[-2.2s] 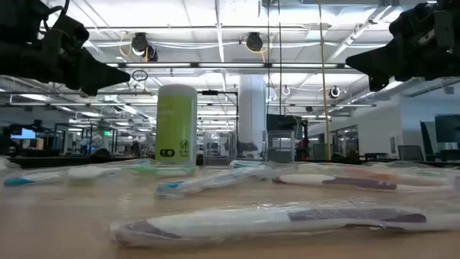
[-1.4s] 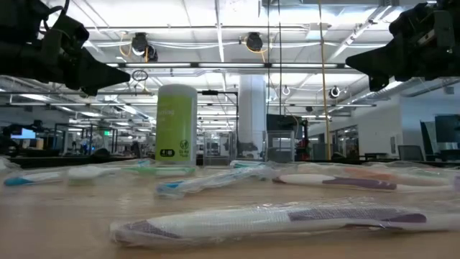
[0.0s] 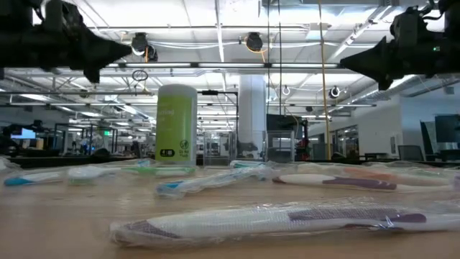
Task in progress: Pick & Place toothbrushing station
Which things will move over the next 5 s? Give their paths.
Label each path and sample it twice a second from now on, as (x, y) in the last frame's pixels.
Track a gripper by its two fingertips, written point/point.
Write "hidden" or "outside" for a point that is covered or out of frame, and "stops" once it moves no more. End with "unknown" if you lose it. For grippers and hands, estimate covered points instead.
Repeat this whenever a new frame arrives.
wrapped blue and white toothbrush: (78, 172) (78, 172) (78, 172) (77, 172) (77, 169) (134, 122) (192, 90) (207, 107) (222, 124) (227, 132) (229, 134)
robot's left gripper: (132, 50)/(131, 48) (140, 40)/(137, 34) (129, 117)/(134, 110) (137, 161)/(144, 156) (137, 179)/(143, 177) (166, 141)/(166, 141) (197, 18)/(198, 17) (235, 53)/(235, 53) (234, 94)/(236, 93) (215, 86)/(223, 86) (171, 53)/(175, 50)
robot's right gripper: (343, 74)/(343, 74) (341, 63)/(340, 63) (336, 70)/(337, 74) (336, 76)/(338, 81) (336, 79)/(338, 83) (336, 79)/(338, 84) (336, 79)/(338, 84) (336, 79)/(338, 83) (336, 81)/(338, 85) (337, 92)/(339, 96) (340, 53)/(336, 61)

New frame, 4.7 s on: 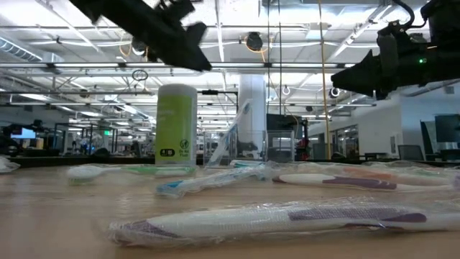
robot's left gripper: (203, 68)/(211, 68) (150, 49)/(153, 45) (142, 38)/(145, 35) (146, 35)/(149, 31) (147, 33)/(150, 29) (145, 38)/(149, 34) stops
robot's right gripper: (337, 89)/(339, 93) (345, 34)/(338, 45) (289, 6)/(285, 21) (195, 18)/(201, 31) (207, 120)/(214, 120) (239, 153)/(250, 151) (254, 172)/(264, 172) (268, 171)/(274, 168) (229, 141)/(233, 141) (196, 78)/(193, 80) (222, 160)/(218, 158)

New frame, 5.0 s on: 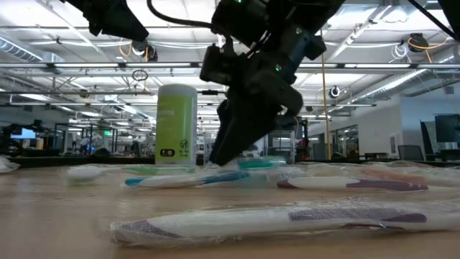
wrapped blue and white toothbrush: (211, 178) (214, 179) (216, 179) (218, 179) (220, 179) (222, 179) stops
small teal toothpaste tube: (253, 164) (256, 166) (260, 167) (263, 169) (263, 169) (264, 169) (264, 170) (264, 170) (264, 170) (263, 170) (258, 160)
robot's right gripper: (222, 160)/(218, 158) (238, 162)/(231, 159) (260, 123)/(243, 127) (268, 161)/(247, 156) (270, 161)/(251, 157) (253, 167)/(235, 162) (235, 145)/(231, 144) (235, 150)/(232, 150) (255, 181)/(251, 179) (244, 176)/(242, 175) (236, 145)/(235, 146)

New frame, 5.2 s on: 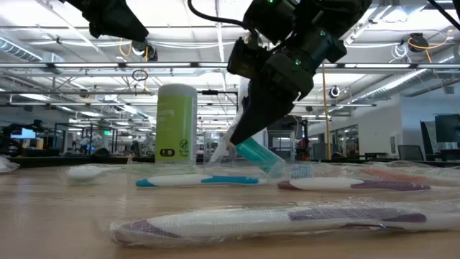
small teal toothpaste tube: (255, 153) (250, 125) (242, 78) (242, 106) (245, 130) (247, 140) (251, 145) stops
robot's left gripper: (145, 40)/(149, 35) (145, 40)/(149, 35) (145, 41)/(149, 35) (145, 40)/(149, 35) (145, 40)/(149, 35) (145, 40)/(149, 35) (145, 41)/(149, 35) (151, 53)/(154, 49) (156, 77)/(161, 70) (160, 93)/(166, 87) (161, 95)/(168, 90)
robot's right gripper: (236, 141)/(236, 142) (232, 124)/(231, 126) (230, 49)/(233, 51) (238, 94)/(242, 95) (239, 117)/(244, 118) (238, 117)/(245, 117) (245, 91)/(251, 92) (314, 84)/(313, 93) (402, 126)/(400, 132) (398, 137)/(404, 134) (401, 169)/(407, 165)

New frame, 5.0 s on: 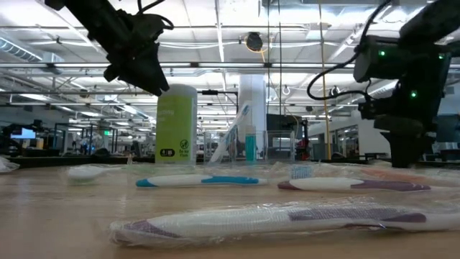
wrapped orange and white toothbrush: (408, 170) (391, 156) (305, 85) (268, 96) (276, 119) (275, 130) (270, 132) stops
robot's left gripper: (161, 95)/(168, 90) (162, 97)/(169, 93) (163, 95)/(170, 92) (166, 93)/(172, 90) (165, 94)/(172, 90) (165, 94)/(172, 90) (163, 96)/(169, 90) (92, 124)/(102, 122) (9, 123)/(25, 123) outside outside
robot's right gripper: (401, 169)/(407, 165) (384, 158)/(385, 158) (276, 24)/(276, 25) (259, 84)/(260, 84) (272, 96)/(273, 96) (271, 103)/(277, 104) (272, 72)/(278, 72) (285, 85)/(289, 84) (286, 89)/(291, 88) stops

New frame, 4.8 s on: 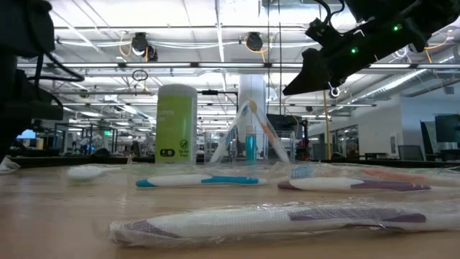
wrapped pink and white toothbrush: (4, 166) (4, 166) (32, 168) (134, 83) (203, 44) (223, 91) (223, 111) (220, 120) (217, 127) stops
robot's left gripper: outside outside (46, 168)/(48, 167) (157, 60)/(158, 59) (212, 16)/(212, 16) (229, 71)/(230, 71) (226, 106)/(226, 106) (218, 113)/(225, 111) (208, 81)/(218, 77) (194, 106)/(198, 98) (135, 141)/(140, 132)

